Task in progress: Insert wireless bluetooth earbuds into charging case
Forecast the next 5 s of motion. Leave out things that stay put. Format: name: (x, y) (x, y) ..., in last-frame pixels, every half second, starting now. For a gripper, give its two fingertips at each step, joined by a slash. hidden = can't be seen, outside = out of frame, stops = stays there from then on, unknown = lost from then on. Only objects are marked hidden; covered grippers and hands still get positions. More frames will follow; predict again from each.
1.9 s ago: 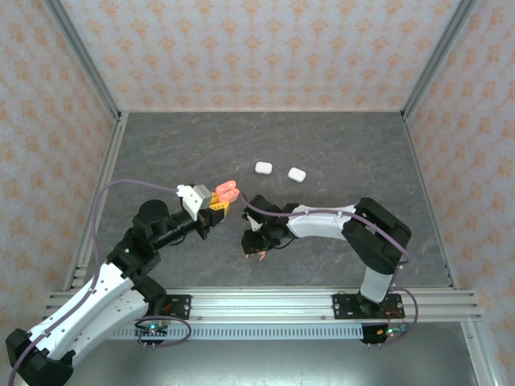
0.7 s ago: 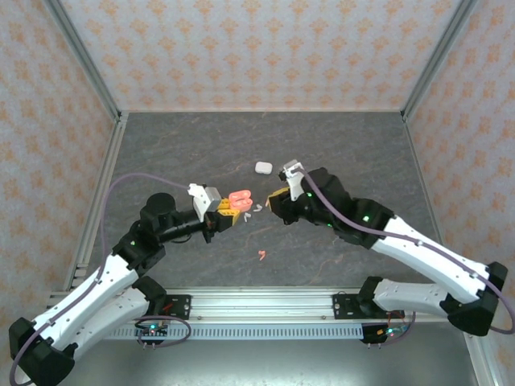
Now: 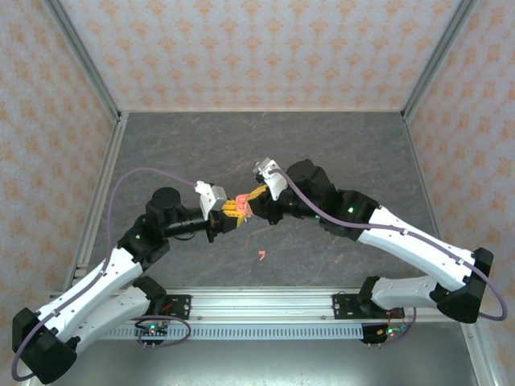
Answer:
pink charging case: (244, 205) (244, 205) (238, 200) (231, 194) (223, 192) (221, 193) (220, 193) (220, 193) (220, 193) (228, 195) (241, 199)
pink earbud: (246, 202) (241, 203) (235, 200) (229, 197) (221, 196) (218, 196) (218, 196) (218, 196) (218, 196) (225, 197) (237, 201)
robot's left gripper: (244, 209)/(245, 214) (244, 209)/(245, 214) (244, 209)/(245, 214) (234, 200)/(236, 204) (220, 199)/(223, 203) (219, 200)/(222, 204) (219, 199)/(222, 203) (219, 199)/(222, 203) (219, 199)/(222, 203) (226, 201)/(229, 204) (238, 205)/(241, 208)
robot's right gripper: (246, 202)/(248, 197) (241, 203)/(243, 198) (238, 209)/(245, 197) (267, 189)/(282, 178) (265, 233)/(279, 229) (255, 246)/(268, 243) (250, 252)/(262, 248) (254, 253)/(261, 251) (256, 253)/(261, 251) (262, 227)/(267, 224) (263, 193)/(267, 188)

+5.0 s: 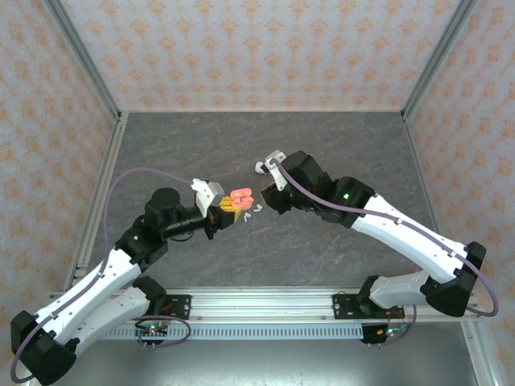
robot's right gripper: (263, 193)/(267, 188) (253, 191)/(257, 185) (249, 194)/(252, 187) (250, 199)/(253, 193) (249, 200)/(254, 190) (258, 188)/(270, 171) (256, 189)/(265, 178) (251, 189)/(259, 180) stops

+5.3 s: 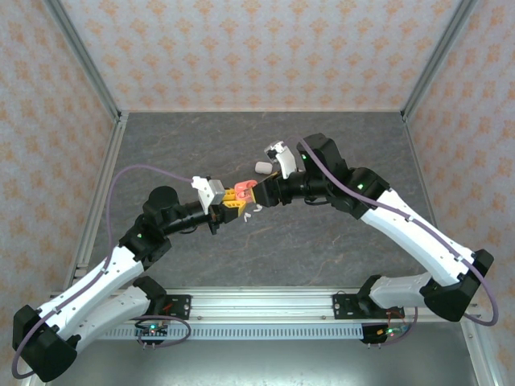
pink charging case: (245, 191) (245, 191) (245, 191) (246, 192) (247, 194) (247, 191) (247, 183) (248, 180) stops
pink earbud: (242, 194) (242, 194) (242, 194) (242, 195) (243, 196) (243, 194) (243, 187) (244, 183) stops
robot's left gripper: (243, 197)/(245, 201) (243, 197)/(245, 201) (243, 197)/(245, 201) (245, 198)/(246, 202) (246, 199)/(248, 204) (245, 199)/(247, 203) (241, 185)/(244, 190) (245, 185)/(248, 189) stops
robot's right gripper: (250, 195)/(257, 185) (248, 196)/(255, 186) (247, 195)/(255, 186) (246, 197)/(253, 187) (247, 200)/(253, 188) (255, 193)/(266, 177) (264, 180)/(278, 170) (257, 174)/(271, 166) (249, 175)/(263, 169) (251, 178)/(263, 173) (253, 179)/(264, 174)

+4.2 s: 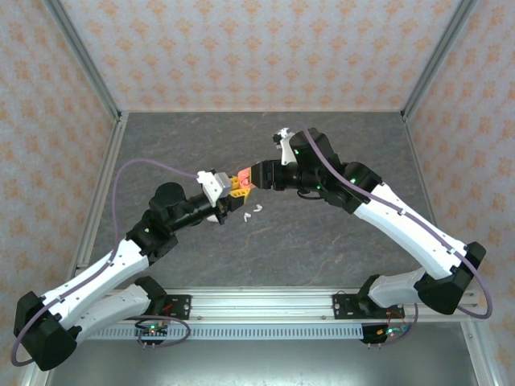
pink charging case: (249, 179) (249, 178) (249, 177) (249, 177) (250, 178) (252, 184) (255, 188) (258, 189) (273, 191) (289, 194) (294, 199)
pink earbud: (245, 182) (245, 181) (245, 181) (245, 181) (247, 182) (249, 188) (251, 190) hidden hidden hidden hidden
robot's left gripper: (247, 183)/(249, 188) (246, 182)/(249, 187) (246, 182)/(249, 187) (247, 183)/(249, 187) (247, 183)/(250, 187) (252, 188)/(254, 193) (254, 190)/(256, 194) (256, 191)/(258, 196) (271, 187)/(274, 190) (289, 195)/(292, 196) (292, 198)/(299, 199)
robot's right gripper: (250, 176)/(263, 170) (252, 179)/(263, 174) (254, 179)/(265, 174) (256, 180)/(268, 175) (258, 183)/(273, 175) (252, 183)/(263, 173) (251, 184)/(259, 173) (263, 189)/(273, 175) (302, 174)/(333, 167) (311, 176)/(343, 172) (311, 178)/(343, 174)

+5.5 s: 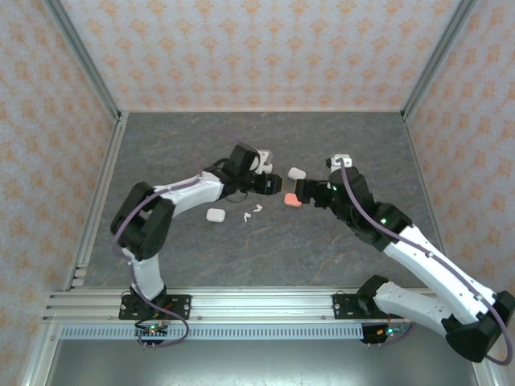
white charging case: (216, 216) (216, 216) (217, 215) (221, 213) (226, 211) (234, 206) (256, 188) (261, 185) (261, 186) (258, 184) (253, 186)
robot's left gripper: (270, 181)/(283, 184) (206, 177)/(222, 174) (174, 185)/(190, 177) (171, 187)/(187, 179) (171, 187)/(187, 179) (178, 183)/(192, 176) (222, 177)/(232, 185) (248, 184)/(256, 192) (259, 185)/(263, 189) (260, 183)/(262, 186) (251, 186)/(253, 190)
robot's right gripper: (298, 184)/(328, 177) (251, 199)/(273, 182) (216, 218)/(228, 196) (212, 229)/(218, 209) (216, 223)/(219, 213) (237, 207)/(241, 197) (261, 195)/(265, 183) (264, 194)/(267, 182) (262, 193)/(265, 181) (263, 197)/(271, 173) (269, 196)/(283, 170)

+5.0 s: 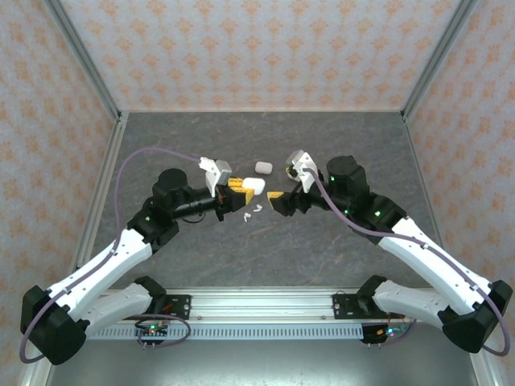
white charging case: (253, 186) (253, 186) (254, 187) (246, 190) (239, 193) (236, 193) (236, 193) (236, 193) (237, 194) (239, 195) (246, 193)
white earbud: (247, 217) (247, 217) (247, 217) (247, 217) (247, 217) (247, 217) (247, 217) (247, 217) hidden hidden (265, 185)
robot's left gripper: (251, 186)/(253, 190) (250, 186)/(253, 190) (253, 190)/(255, 194) (248, 191)/(250, 196) (234, 198)/(237, 203) (234, 198)/(236, 203) (234, 197)/(237, 202) (234, 197)/(237, 202) (234, 197)/(237, 202) (237, 199)/(239, 203) (246, 197)/(248, 200)
robot's right gripper: (269, 196)/(283, 170) (261, 191)/(275, 167) (265, 179)/(280, 156) (272, 176)/(290, 156) (256, 201)/(265, 195) (233, 208)/(240, 203) (237, 215)/(243, 210) (240, 216)/(245, 212) (243, 218)/(246, 215) (254, 192)/(258, 189) (266, 177)/(270, 174)

